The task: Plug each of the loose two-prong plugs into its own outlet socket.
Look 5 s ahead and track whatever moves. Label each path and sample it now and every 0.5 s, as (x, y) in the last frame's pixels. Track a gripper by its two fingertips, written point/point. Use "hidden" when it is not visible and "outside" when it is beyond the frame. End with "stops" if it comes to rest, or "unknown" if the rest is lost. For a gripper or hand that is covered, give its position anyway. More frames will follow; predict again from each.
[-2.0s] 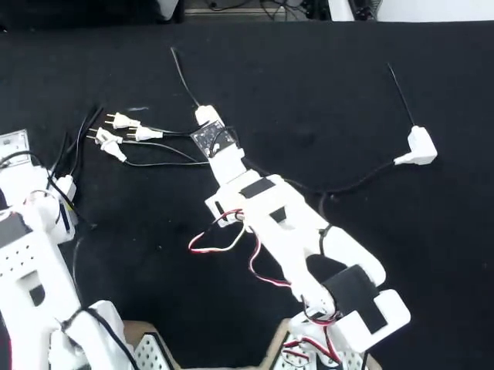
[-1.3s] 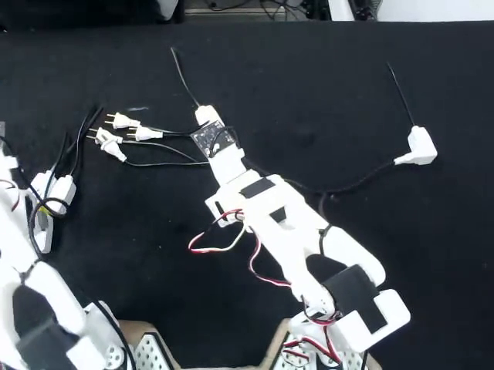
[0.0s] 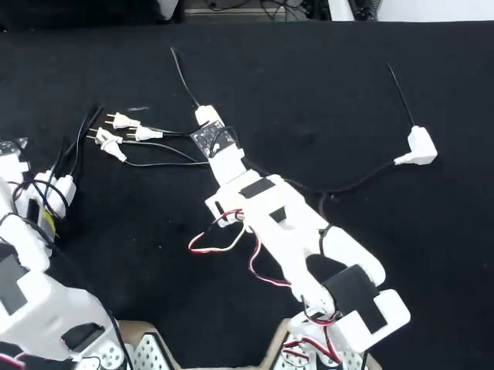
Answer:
white outlet socket with black cord: (38, 213) (65, 201) (160, 221) (179, 225) (178, 225) (174, 224) (155, 217) (151, 216) (156, 220) (174, 234) (191, 246)
left gripper: (54, 228)/(25, 224) (75, 208)/(52, 206) (171, 222)/(148, 221) (188, 230)/(166, 227) (185, 235)/(164, 232) (178, 238)/(160, 234) (151, 219)/(142, 218) (136, 186)/(129, 188) (142, 200)/(136, 203) (162, 224)/(156, 227) (190, 228)/(181, 230)
right gripper: (224, 189)/(216, 193) (241, 194)/(233, 197) (282, 181)/(270, 182) (290, 179)/(278, 179) stops

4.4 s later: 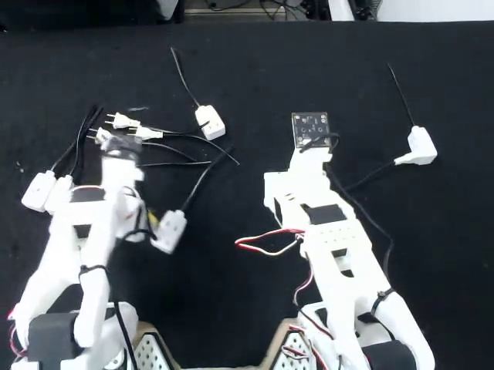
white outlet socket with black cord: (169, 231) (191, 246) (191, 246) (167, 247) (148, 251) (145, 262) (145, 262) (185, 270) (209, 275) stops
left gripper: (157, 222)/(151, 225) (185, 234)/(179, 235) (210, 204)/(189, 207) (188, 209)/(155, 214) (169, 213)/(127, 220) (158, 221)/(118, 227) (130, 251)/(117, 251) (173, 265)/(164, 264) (197, 248)/(189, 247) (198, 202)/(185, 204) (204, 200)/(178, 202)

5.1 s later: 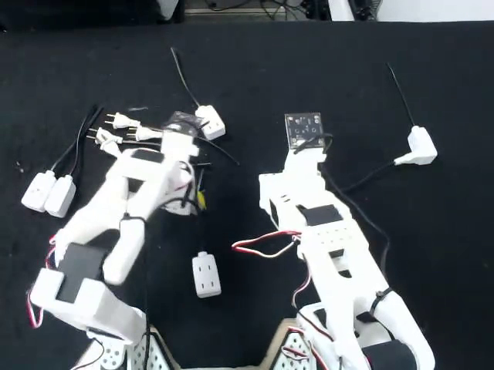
white outlet socket with black cord: (206, 275) (164, 281) (151, 284) (159, 284) (173, 278) (200, 265) (225, 256) (252, 248) (263, 245) stops
white two-prong plug with black cord: (107, 137) (103, 135) hidden hidden (98, 131) stops
left gripper: (205, 205)/(174, 207) (173, 207)/(130, 210) (139, 212)/(123, 216) (149, 254)/(139, 255) (162, 274)/(155, 274) (180, 260)/(174, 261) (207, 254)/(201, 257) (238, 242)/(231, 246) (236, 193)/(228, 198) (220, 167)/(207, 172) (201, 183)/(187, 186)
right gripper: (285, 179)/(272, 180) (281, 181)/(269, 182) (242, 200)/(232, 205) (246, 197)/(236, 202) (254, 192)/(244, 196) (270, 185)/(259, 187) (301, 175)/(291, 175) (329, 168)/(319, 166) stops

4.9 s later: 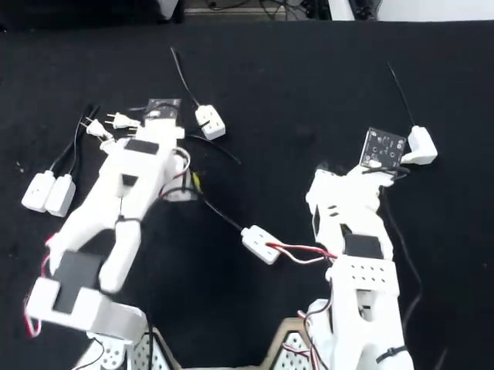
white outlet socket with black cord: (262, 244) (262, 244) (262, 244) (258, 242) (245, 238) (242, 235) (242, 235) (242, 235) (242, 235) (242, 235) (235, 238)
left gripper: (199, 187)/(184, 190) (209, 168)/(199, 173) (200, 183)/(178, 188) (187, 197)/(153, 203) (158, 211)/(118, 220) (129, 226)/(90, 233) (132, 219)/(111, 223) (151, 207)/(144, 212) (159, 203)/(153, 209) (154, 202)/(148, 208) (150, 201)/(144, 207)
right gripper: (333, 166)/(323, 164) (326, 166)/(315, 164) (326, 166)/(315, 164) (326, 166)/(315, 164) (326, 166)/(315, 164) (316, 168)/(305, 166) (277, 180)/(266, 182) (266, 194)/(254, 197) (273, 195)/(259, 198) (273, 202)/(259, 205) (261, 215)/(247, 217)

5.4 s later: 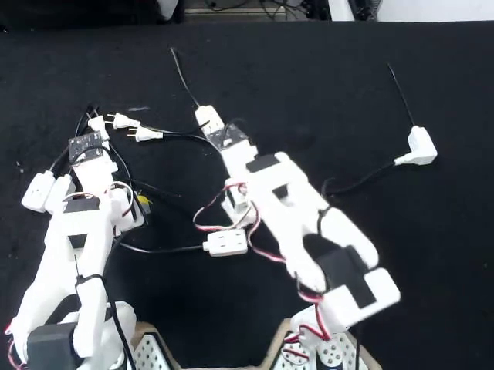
white outlet socket with black cord: (226, 243) (226, 243) (226, 243) (225, 230) stops
left gripper: (148, 200)/(142, 206) (148, 200)/(142, 206) (148, 200)/(142, 206) (148, 200)/(142, 206) (148, 200)/(142, 206) (110, 181)/(100, 187) (101, 163)/(80, 172) (123, 152)/(90, 164) (119, 151)/(94, 158) (126, 143)/(111, 149) (165, 140)/(149, 147)
right gripper: (249, 224)/(235, 225) (249, 234)/(236, 239) (247, 240)/(241, 261) (245, 230)/(239, 249) (249, 224)/(241, 239) (251, 213)/(243, 223) (252, 204)/(243, 210) (250, 200)/(241, 207) (250, 200)/(241, 207) (268, 192)/(258, 196) (305, 175)/(293, 175)

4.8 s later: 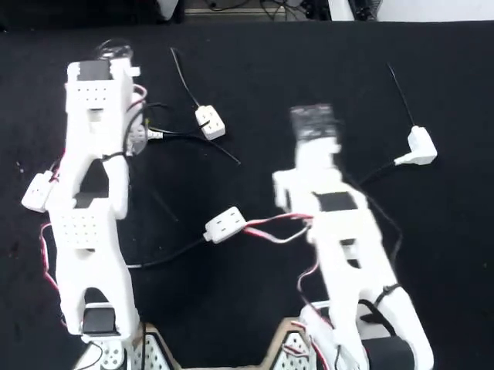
white outlet socket with black cord: (225, 226) (225, 226) (225, 226) (225, 226) (225, 226) (225, 227) (219, 225) (211, 220) (205, 217) stops
white two-prong plug with black cord: hidden (171, 166) (236, 221) (255, 221) stops
left gripper: (147, 131)/(133, 137) (194, 153)/(174, 162) (259, 207)/(241, 217) (245, 197)/(230, 202) (232, 219)/(218, 216) (235, 224)/(215, 219) (232, 226)/(210, 216) (227, 221)/(206, 210) (224, 209)/(204, 202) (224, 208)/(204, 200) (221, 208)/(202, 199)
right gripper: (295, 179)/(283, 180) (320, 170)/(308, 168) (327, 167)/(316, 165) stops

